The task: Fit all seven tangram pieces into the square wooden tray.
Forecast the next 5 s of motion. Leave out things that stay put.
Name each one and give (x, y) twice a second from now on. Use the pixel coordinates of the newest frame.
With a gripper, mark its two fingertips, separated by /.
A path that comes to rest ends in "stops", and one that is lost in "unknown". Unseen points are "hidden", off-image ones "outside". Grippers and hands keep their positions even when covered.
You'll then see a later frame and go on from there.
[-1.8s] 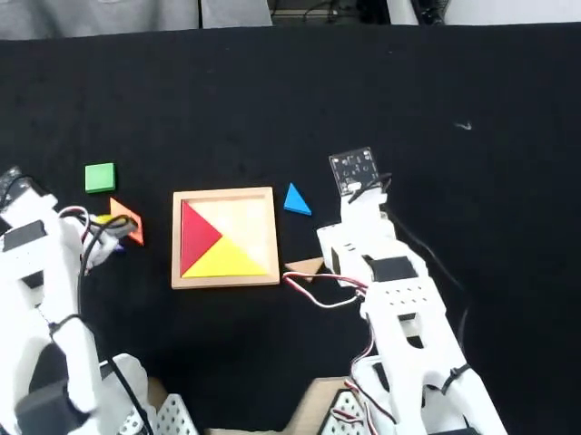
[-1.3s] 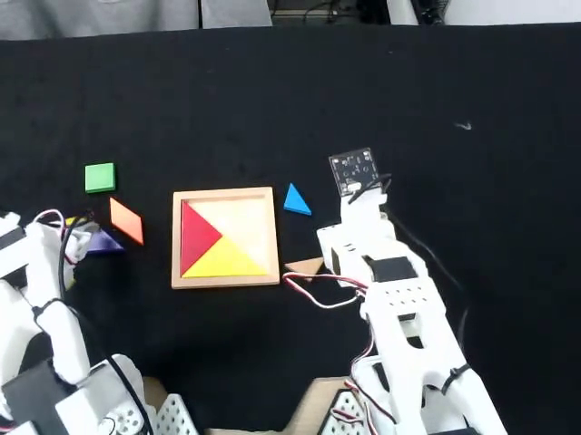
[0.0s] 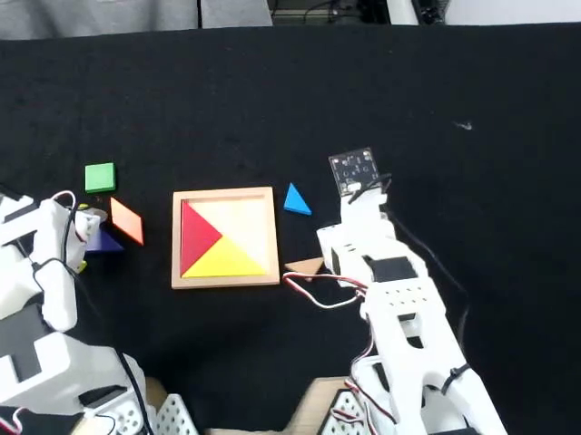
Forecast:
purple triangle: (101, 243) (99, 240) (97, 239) (97, 238) (98, 238) (100, 238) (99, 235) (61, 266) (39, 283) stops
left gripper: (107, 216)/(84, 266) (97, 210)/(76, 254) (97, 212)/(76, 252) (105, 215)/(84, 253) (113, 217)/(94, 254) (114, 219)/(96, 254) (115, 229)/(100, 257) (81, 262)/(66, 291) (58, 267)/(40, 306) (50, 243)/(27, 299) (51, 244)/(28, 298)

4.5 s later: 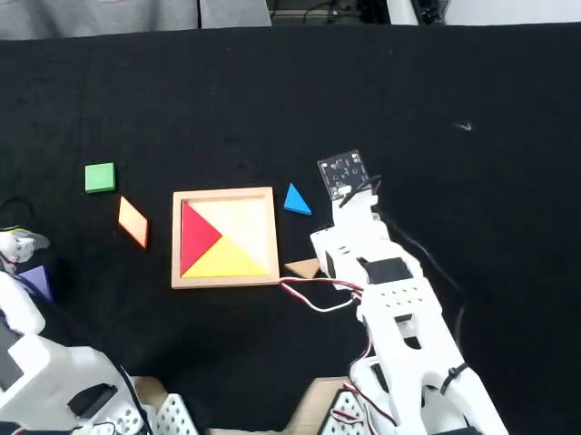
purple triangle: (35, 282) (37, 281) (39, 280) (41, 279) (46, 271) (49, 276) (53, 276) (56, 276) (58, 275) (59, 277) (58, 281)
left gripper: (50, 243)/(27, 299) (51, 244)/(28, 298) (53, 245)/(29, 296) (54, 246)/(30, 295) (54, 251)/(31, 292) (57, 257)/(36, 287) (81, 242)/(39, 285) (91, 249)/(44, 285) (85, 257)/(47, 284) (74, 263)/(41, 288) (64, 267)/(33, 293)

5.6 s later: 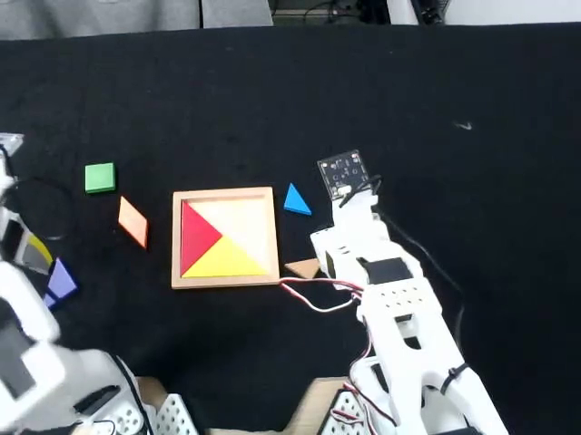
left gripper: (52, 272)/(23, 299) (66, 273)/(31, 298) (84, 280)/(41, 296) (94, 286)/(48, 295) (92, 289)/(49, 296) (92, 290)/(48, 298) (84, 291)/(44, 297) (89, 296)/(47, 297) (104, 304)/(55, 299) stops

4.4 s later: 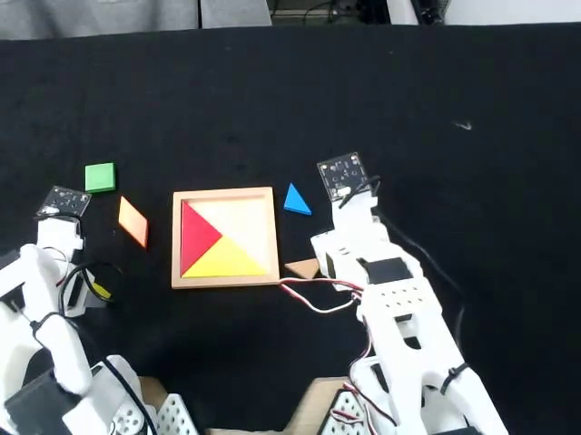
left gripper: (107, 305)/(57, 299) (103, 304)/(57, 298) (101, 304)/(57, 298) (99, 304)/(56, 298) (99, 304)/(55, 298) (98, 304)/(55, 298) (97, 303)/(53, 298) (90, 299)/(46, 296) (85, 301)/(46, 295) (92, 309)/(55, 297) (87, 308)/(56, 297)

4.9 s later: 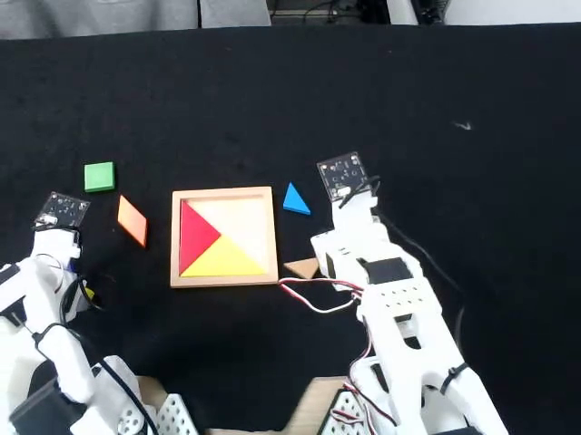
purple triangle: (65, 279) hidden hidden hidden hidden hidden (113, 245) (198, 223) (233, 213) (244, 214) (247, 223)
left gripper: (88, 308)/(56, 297) (85, 307)/(56, 297) (81, 306)/(56, 297) (75, 305)/(56, 297) (66, 303)/(53, 298) (69, 292)/(57, 290) (113, 247)/(99, 248) (205, 218)/(192, 220) (239, 210)/(227, 213) (250, 211)/(238, 214) (253, 220)/(241, 222)
right gripper: (353, 255)/(341, 257) (349, 256)/(337, 259) (345, 258)/(334, 262) (343, 259)/(331, 263) (343, 259)/(331, 263) (345, 259)/(333, 262) (354, 257)/(342, 260) (376, 250)/(364, 252) stops

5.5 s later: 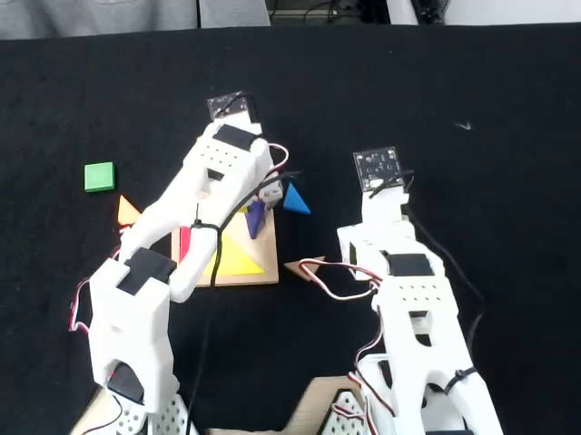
purple triangle: (254, 217) (255, 217) (256, 218) (256, 218) (265, 220) (268, 218) (268, 217) (251, 220) (251, 220) hidden hidden
left gripper: (270, 208)/(246, 211) (273, 203)/(249, 208) (256, 213)/(238, 215) (239, 223)/(226, 221) (245, 231)/(234, 228) (278, 203)/(268, 202) (284, 197)/(275, 196) (258, 195)/(248, 193) (254, 190)/(245, 187) (264, 227)/(254, 223) (267, 233)/(257, 229)

